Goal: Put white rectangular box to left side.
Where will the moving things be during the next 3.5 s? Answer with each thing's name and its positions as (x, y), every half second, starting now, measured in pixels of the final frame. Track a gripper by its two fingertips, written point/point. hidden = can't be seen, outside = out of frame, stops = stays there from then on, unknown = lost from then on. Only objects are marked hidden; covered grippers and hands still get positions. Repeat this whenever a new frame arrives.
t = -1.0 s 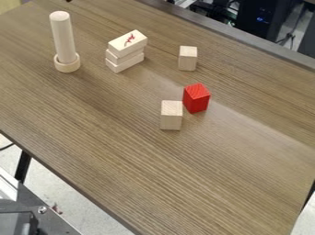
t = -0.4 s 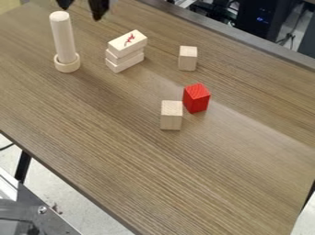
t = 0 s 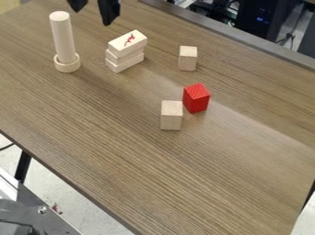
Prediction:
pale rectangular block with red marking: (127, 43) (127, 43) (127, 43) (127, 43) (127, 46) (125, 53) (123, 68) (120, 83)
black robot gripper: (76, 11)/(107, 25) (87, 18)/(115, 32) (98, 26)/(123, 40) (110, 33)/(132, 48) (111, 39)/(130, 53) (110, 46)/(126, 60) (107, 63)/(124, 77) (103, 79)/(121, 94)

